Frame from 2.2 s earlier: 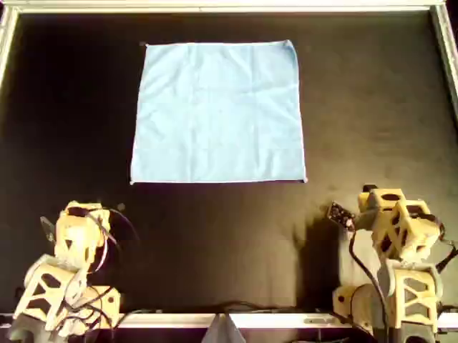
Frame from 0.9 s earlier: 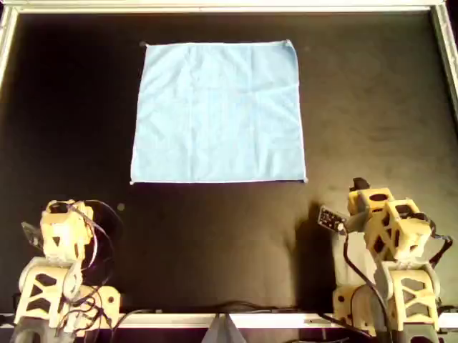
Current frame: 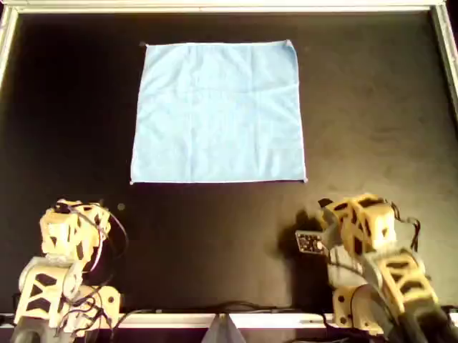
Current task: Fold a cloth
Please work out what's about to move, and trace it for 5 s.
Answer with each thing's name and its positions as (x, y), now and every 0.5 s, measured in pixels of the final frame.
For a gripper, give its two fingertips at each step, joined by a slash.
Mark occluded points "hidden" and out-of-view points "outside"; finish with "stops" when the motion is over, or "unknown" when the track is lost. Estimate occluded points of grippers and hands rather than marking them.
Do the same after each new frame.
light blue cloth: (219, 113) (219, 113) (219, 113) (219, 113) (219, 113) (219, 120) (219, 128) (218, 136) (218, 124) (217, 112) (216, 105)
left gripper: (89, 217)/(96, 218) (101, 209)/(110, 213) (119, 190)/(129, 196) (127, 183)/(137, 189) (134, 176)/(146, 182) (136, 181)/(145, 186) (136, 190)/(142, 193) (136, 199)/(139, 201) (139, 155)/(142, 157) (140, 115)/(143, 117) (140, 88)/(143, 89)
right gripper: (318, 210)/(322, 200) (308, 199)/(314, 189) (303, 185)/(312, 174) (300, 180)/(308, 171) (297, 175)/(304, 167) (299, 179)/(304, 173) (301, 185)/(305, 180) (304, 191)/(306, 188) (298, 144)/(300, 141) (292, 104)/(294, 101) (289, 83)/(291, 80)

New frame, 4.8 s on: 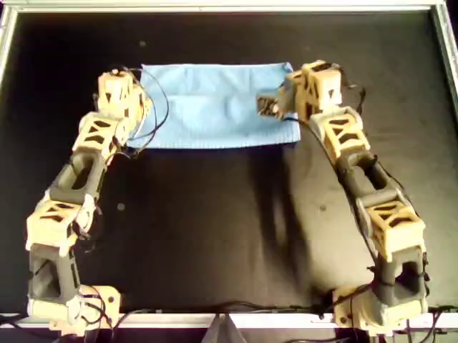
left gripper: (140, 96)/(143, 97) (139, 76)/(142, 78) (137, 74)/(142, 75) (135, 72)/(142, 73) (126, 78)/(135, 79) (91, 116)/(98, 120) (89, 150)/(97, 158) (100, 169)/(110, 179) (107, 179)/(116, 190) (117, 175)/(127, 182) (122, 148)/(133, 154)
right gripper: (288, 87)/(290, 84) (290, 76)/(292, 73) (293, 74)/(296, 68) (295, 73)/(300, 63) (305, 79)/(311, 67) (342, 118)/(350, 106) (350, 155)/(359, 144) (343, 172)/(351, 162) (339, 176)/(346, 166) (324, 171)/(331, 160) (298, 152)/(303, 139)

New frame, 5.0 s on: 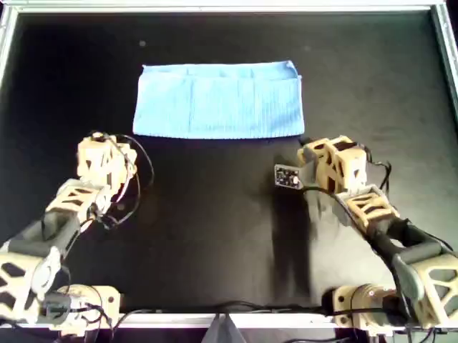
light blue cloth: (219, 101) (219, 101) (219, 101) (219, 101) (219, 101) (220, 107) (226, 136) (229, 152) (229, 158) stops
left gripper: (122, 148)/(133, 154) (128, 139)/(139, 144) (132, 129)/(143, 135) (135, 124)/(144, 130) (136, 125)/(143, 129) (139, 133)/(142, 135) (142, 164)/(145, 166) (144, 180)/(147, 182) (142, 184)/(148, 189) (137, 191)/(146, 198) (134, 197)/(143, 205)
right gripper: (298, 152)/(303, 139) (293, 149)/(299, 137) (288, 138)/(296, 126) (286, 129)/(295, 119) (288, 126)/(293, 120) (292, 129)/(294, 126) (303, 152)/(305, 149) (307, 169)/(309, 166) (305, 178)/(310, 170) (305, 185)/(310, 173) (312, 184)/(316, 172)

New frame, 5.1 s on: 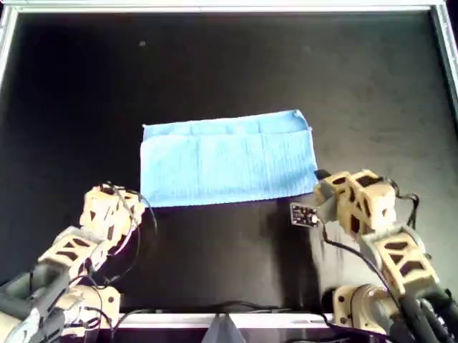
left gripper: (133, 199)/(142, 207) (100, 169)/(108, 176) (73, 148)/(81, 153) (70, 146)/(78, 152) (69, 146)/(78, 152) (72, 149)/(81, 155) stops
right gripper: (313, 184)/(318, 171) (329, 165)/(338, 155) (330, 170)/(338, 160) (327, 179)/(334, 168) (331, 181)/(338, 170) (334, 173)/(344, 163) (325, 180)/(332, 169) (310, 188)/(315, 177) (309, 179)/(313, 168) (310, 176)/(313, 171) (295, 168)/(298, 166)

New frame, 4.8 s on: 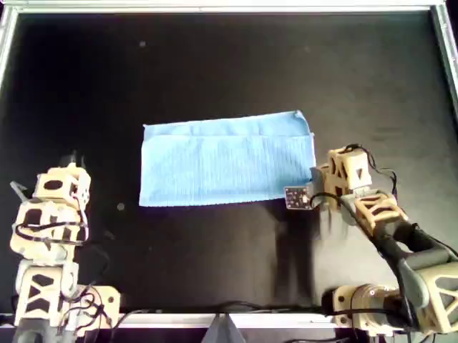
light blue cloth: (230, 160) (216, 158) (201, 157) (188, 157) stops
right gripper: (311, 175)/(313, 172) (273, 159)/(275, 156) (225, 147)/(227, 144) (172, 156)/(174, 153) (161, 159)/(164, 156) (181, 166)/(184, 162) (245, 175)/(249, 170) (298, 171)/(302, 167) (351, 167)/(356, 165) (373, 166)/(378, 164) (373, 166)/(378, 164)

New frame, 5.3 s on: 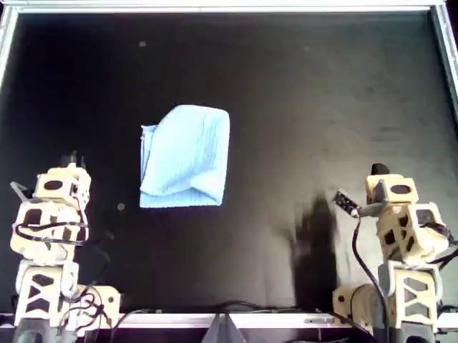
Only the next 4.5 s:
left gripper: (74, 151)/(83, 156) (78, 156)/(85, 161) (83, 162)/(87, 166) (87, 167)/(89, 170) (87, 167)/(89, 170) (86, 202)/(89, 204) (87, 212)/(90, 214) stops
right gripper: (374, 166)/(379, 164) (374, 166)/(379, 164) (374, 166)/(379, 164) (374, 166)/(379, 164) (366, 176)/(371, 174) (354, 198)/(359, 195) (354, 198)/(359, 195) (359, 184)/(363, 182) (357, 172)/(362, 169) (361, 166)/(366, 164)

